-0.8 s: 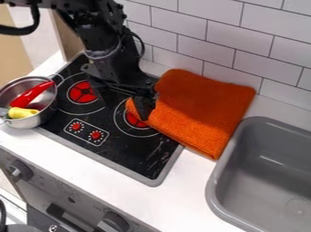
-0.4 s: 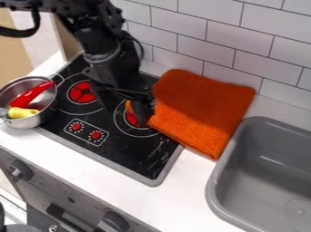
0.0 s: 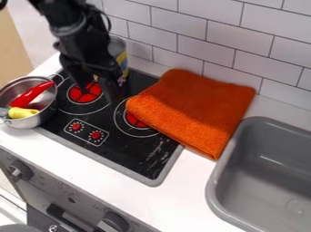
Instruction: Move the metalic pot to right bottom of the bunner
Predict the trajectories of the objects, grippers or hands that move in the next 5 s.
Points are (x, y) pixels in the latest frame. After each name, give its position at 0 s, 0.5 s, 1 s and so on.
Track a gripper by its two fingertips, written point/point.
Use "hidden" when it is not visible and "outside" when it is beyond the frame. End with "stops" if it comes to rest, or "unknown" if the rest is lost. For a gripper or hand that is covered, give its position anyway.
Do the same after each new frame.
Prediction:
metal pot: (26, 102) (26, 102) (26, 102) (26, 102) (26, 102) (28, 101) (33, 99) (37, 108) (46, 125) (73, 150) (106, 162)
red chili pepper: (30, 95) (30, 95) (30, 95) (30, 95) (30, 96) (33, 95) (37, 94) (44, 102) (53, 121) (81, 144) (114, 158)
yellow-handled toy knife: (16, 112) (16, 112) (16, 112) (16, 112) (16, 112) (17, 110) (20, 107) (25, 115) (33, 133) (59, 156) (94, 171)
black robot gripper: (83, 89)/(115, 102) (53, 83)/(81, 94) (42, 92)/(69, 102) (40, 101)/(68, 110) (42, 106)/(71, 115) (46, 109)/(66, 116) (51, 110)/(61, 116) (55, 121)/(65, 128) (64, 140)/(74, 148) (95, 167)/(103, 177) (132, 183)/(138, 193)

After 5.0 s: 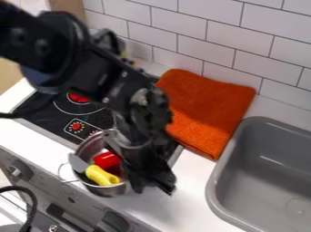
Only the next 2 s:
metal pot: (106, 162) (129, 167) (144, 164) (152, 165) (154, 167)
red chili pepper: (114, 158) (134, 162) (148, 160) (155, 160) (156, 161)
yellow-handled toy knife: (94, 171) (115, 176) (131, 175) (139, 176) (142, 178)
black robot gripper: (132, 183)/(138, 193) (155, 189)/(161, 199) (172, 186)/(180, 196) (172, 181)/(195, 197) (158, 165)/(197, 186)

